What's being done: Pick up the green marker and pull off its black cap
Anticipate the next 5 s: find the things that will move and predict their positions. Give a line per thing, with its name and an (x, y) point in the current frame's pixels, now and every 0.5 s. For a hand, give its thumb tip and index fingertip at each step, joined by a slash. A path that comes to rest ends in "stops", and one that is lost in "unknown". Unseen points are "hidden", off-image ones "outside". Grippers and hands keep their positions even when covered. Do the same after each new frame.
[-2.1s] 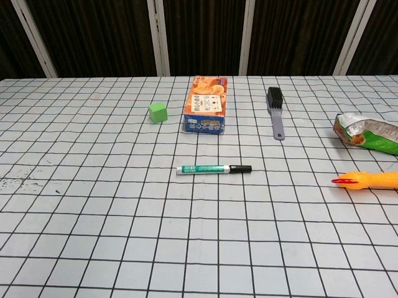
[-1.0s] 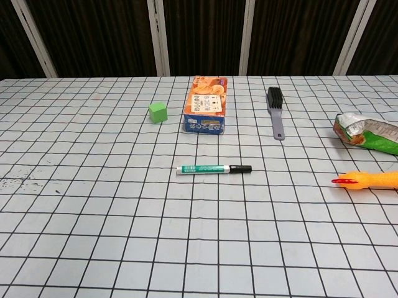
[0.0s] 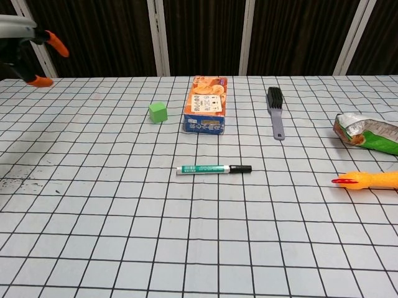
green marker: (207, 169) (207, 169) (207, 169) (207, 169) (207, 169) (207, 169) (207, 169) (208, 170) (208, 170) (206, 169) (200, 163)
left robot hand: (52, 83)/(67, 55) (121, 105)/(133, 88) (150, 135)/(157, 121) (180, 157)/(185, 145) (192, 166)/(196, 154) (201, 171)/(204, 159) (204, 173)/(206, 163) (206, 177)/(209, 166) (204, 178)/(208, 166) (202, 178)/(206, 165) (198, 171)/(200, 159)

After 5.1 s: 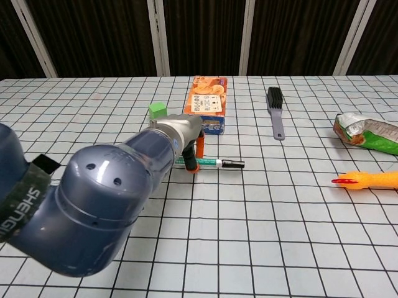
green marker: (199, 161) (185, 137) (165, 97) (186, 99) (193, 101) (208, 106) (216, 108) (217, 107) (217, 107) (213, 107) (212, 108)
black marker cap: (233, 164) (221, 137) (206, 97) (227, 98) (234, 99) (250, 105) (258, 106) (259, 106) (259, 106) (255, 105) (254, 108)
left robot hand: (197, 169)/(199, 158) (183, 143)/(187, 132) (164, 102)/(168, 92) (184, 104)/(188, 94) (191, 106)/(194, 96) (206, 111)/(209, 101) (215, 112)/(218, 102) (216, 112)/(218, 101) (215, 112)/(218, 102) (211, 112)/(214, 101) (211, 113)/(213, 103)
right robot hand: outside outside (375, 150)/(358, 98) (313, 116)/(303, 79) (288, 112)/(281, 84) (260, 107)/(256, 80) (251, 109)/(249, 85) (253, 113)/(254, 93) (256, 115)/(260, 97) (256, 115)/(263, 100) (257, 114)/(265, 102)

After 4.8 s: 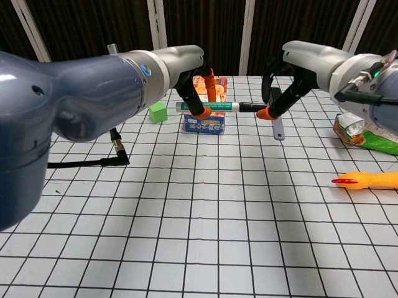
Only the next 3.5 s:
green marker: (211, 107) (214, 109) (215, 110) (214, 110) (214, 110) (205, 112) (185, 139) (173, 161)
black marker cap: (253, 107) (256, 109) (257, 109) (256, 109) (257, 111) (269, 112) (270, 145) (265, 160)
left robot hand: (210, 112)/(212, 102) (213, 114)/(215, 104) (214, 115)/(216, 105) (213, 115)/(215, 105) (213, 114)/(215, 104) (201, 117)/(204, 107) (178, 127)/(185, 112) (157, 121)/(169, 90)
right robot hand: (257, 114)/(266, 102) (257, 114)/(264, 102) (254, 114)/(259, 103) (252, 115)/(255, 104) (253, 116)/(259, 106) (266, 118)/(273, 108) (271, 141)/(269, 115) (288, 134)/(289, 88)

